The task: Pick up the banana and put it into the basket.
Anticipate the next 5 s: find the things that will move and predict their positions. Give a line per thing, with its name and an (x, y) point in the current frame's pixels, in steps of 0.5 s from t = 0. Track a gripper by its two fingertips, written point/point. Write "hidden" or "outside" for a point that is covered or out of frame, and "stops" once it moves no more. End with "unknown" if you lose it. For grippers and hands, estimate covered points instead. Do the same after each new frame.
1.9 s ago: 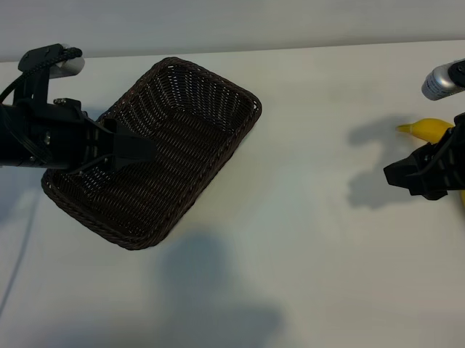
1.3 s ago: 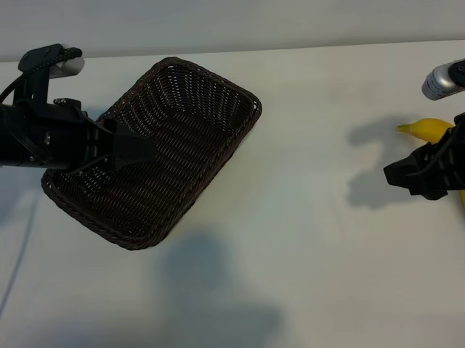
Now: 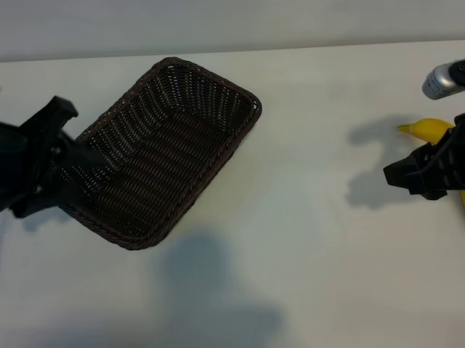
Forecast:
dark brown wicker basket: (153, 152) (153, 151) (153, 151) (155, 149) (162, 144) (165, 140) (194, 117) (230, 137) (258, 156) (266, 164) (266, 165)
robot's left gripper: (74, 193)/(99, 163) (54, 224)/(79, 195) (88, 228)/(112, 202) (97, 227)/(119, 202) (109, 221)/(116, 214) (109, 211)/(115, 203) (109, 166)/(118, 160) (137, 149)/(146, 147) (173, 167)/(182, 166) (182, 172)/(190, 171) (163, 179)/(193, 176)

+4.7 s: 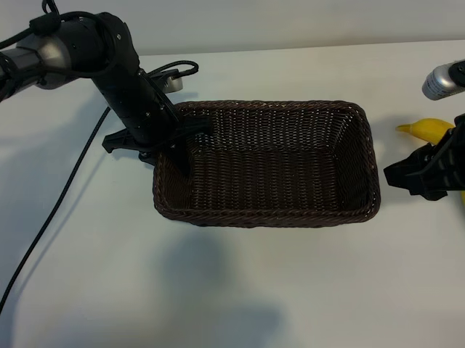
robot's left gripper: (180, 172)/(192, 170) (154, 173)/(185, 170) (124, 137)/(158, 138) (50, 103)/(89, 112) outside/(30, 108) outside/(0, 79) outside outside outside outside outside
robot's right gripper: (364, 196)/(392, 177) (364, 196)/(392, 177) (364, 196)/(392, 177) (364, 196)/(392, 177) (364, 197)/(392, 177) (364, 197)/(392, 177) (364, 197)/(392, 177) (364, 197)/(392, 178) (364, 196)/(392, 178) (374, 181)/(405, 163) (394, 142)/(430, 124)

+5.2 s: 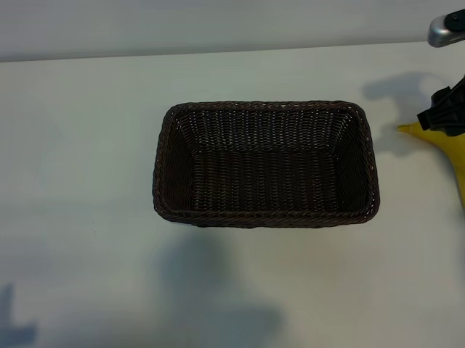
yellow banana: (452, 154) (452, 154) (451, 154) (450, 154) (448, 154) (454, 119) (439, 71) (317, 108) (275, 136) (264, 148) (262, 158)
robot's right gripper: (397, 134)/(432, 116) (417, 143)/(452, 130) (420, 152)/(454, 141) (411, 174)/(443, 164) (416, 173)/(437, 166) (433, 132)/(457, 124) (409, 89)/(433, 81) (275, 145)/(290, 125) (237, 165)/(243, 140) (234, 185)/(240, 163) (233, 181)/(248, 146)

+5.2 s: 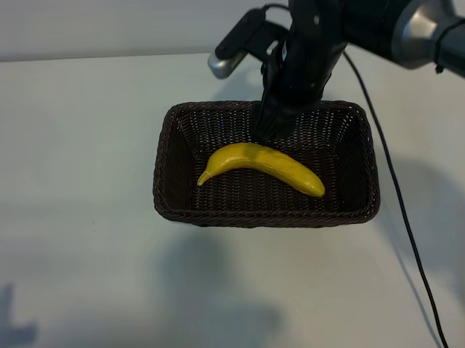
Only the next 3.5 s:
robot's right gripper: (234, 165)/(252, 129) (281, 119)/(306, 94) (418, 78)/(455, 69) (440, 111)/outside outside outside outside outside

